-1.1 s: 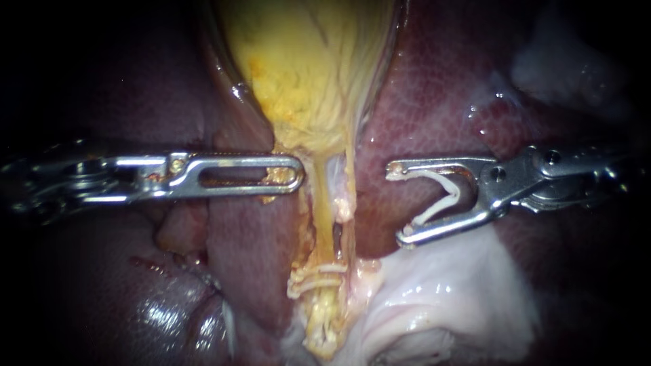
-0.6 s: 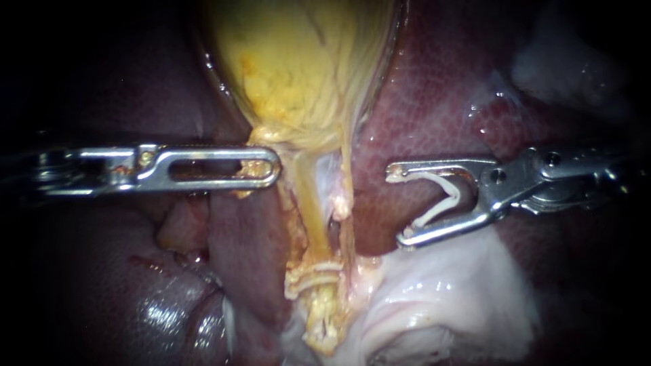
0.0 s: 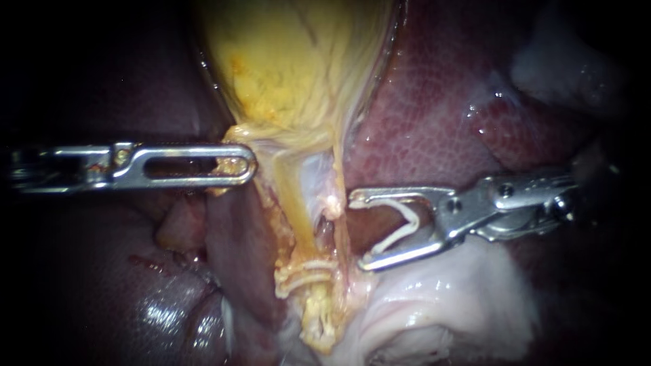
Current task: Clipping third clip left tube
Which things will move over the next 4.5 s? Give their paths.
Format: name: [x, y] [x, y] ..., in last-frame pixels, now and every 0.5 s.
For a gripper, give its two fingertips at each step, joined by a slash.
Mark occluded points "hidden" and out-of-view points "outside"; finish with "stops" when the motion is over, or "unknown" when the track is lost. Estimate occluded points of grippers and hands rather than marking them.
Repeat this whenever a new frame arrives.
white surgical clip: [388, 224] [366, 234] [345, 244] [323, 254] [311, 259] [298, 264] [288, 265] [286, 252] [285, 240] [284, 230]
left gripper: [255, 164]/[252, 168] [250, 162]/[247, 166] [244, 161]/[241, 165] [239, 160]/[236, 164] stops
right gripper: [349, 194]/[360, 266] [334, 206]/[340, 274] [318, 218]/[320, 281] [303, 230]/[300, 289] [284, 239]/[289, 293] [265, 248]/[278, 297] [249, 253]/[268, 296] [249, 243]/[263, 274] [248, 234]/[258, 253] [248, 226]/[253, 236]

